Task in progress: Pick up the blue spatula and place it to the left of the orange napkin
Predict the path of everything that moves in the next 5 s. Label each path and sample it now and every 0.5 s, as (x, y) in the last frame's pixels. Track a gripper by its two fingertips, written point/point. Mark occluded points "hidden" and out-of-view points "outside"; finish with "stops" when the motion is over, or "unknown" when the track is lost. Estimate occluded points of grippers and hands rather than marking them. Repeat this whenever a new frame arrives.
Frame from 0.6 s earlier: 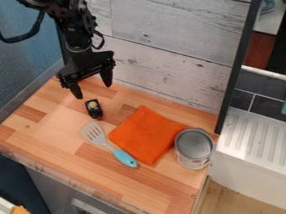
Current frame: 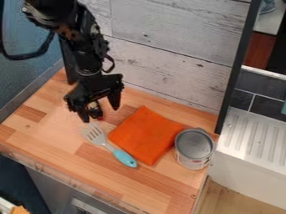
spatula with blue handle: (108, 145) (108, 145) (108, 145) (108, 145) (109, 140) (111, 134) (113, 128) (123, 118) (127, 113) (117, 113) (101, 117)
small black bottle: (94, 109) (94, 109) (94, 109) (94, 109) (94, 109) (94, 109) (94, 109) (94, 109) (94, 109) (88, 110) (78, 110)
black robot gripper: (86, 122)/(116, 109) (94, 142)/(123, 128) (101, 162)/(130, 146) (107, 171)/(136, 155) (112, 166)/(137, 152) (117, 158)/(137, 146) (121, 150)/(137, 140) (137, 134)/(149, 124) (141, 126)/(152, 116) (131, 127)/(141, 117) (113, 132)/(123, 122)

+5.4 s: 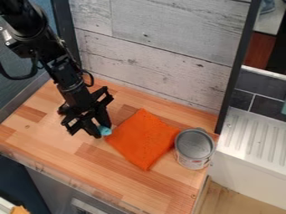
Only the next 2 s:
spatula with blue handle: (88, 121) (85, 108) (81, 100) (79, 100) (84, 109)
small black bottle: (68, 107) (64, 101) (58, 94) (53, 92) (54, 92)
black robot gripper: (98, 137)/(108, 128) (97, 124)/(106, 115) (96, 112)/(104, 103) (92, 112)/(100, 103) (95, 125)/(106, 115)

